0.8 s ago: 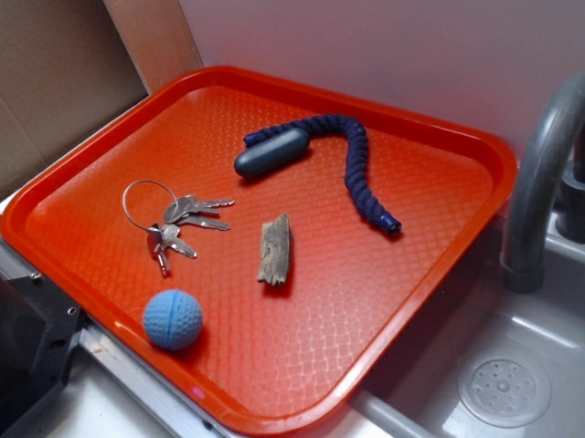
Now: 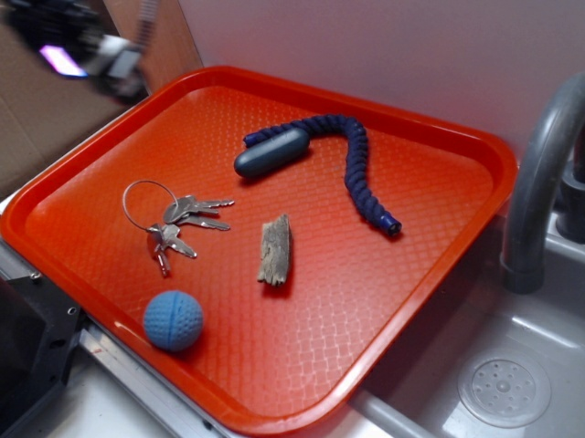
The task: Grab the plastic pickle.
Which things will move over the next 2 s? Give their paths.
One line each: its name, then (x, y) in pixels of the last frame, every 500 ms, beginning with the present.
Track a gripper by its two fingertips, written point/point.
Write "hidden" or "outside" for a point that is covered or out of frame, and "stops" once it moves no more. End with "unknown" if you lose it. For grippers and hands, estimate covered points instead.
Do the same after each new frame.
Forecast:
dark green plastic pickle: (272, 152) (273, 153) (291, 141) (220, 117) (178, 103)
robot's right gripper: (104, 64)/(151, 79) (228, 141)/(268, 158) (268, 158)/(294, 174) (247, 151)/(262, 168) (116, 68)/(137, 75)

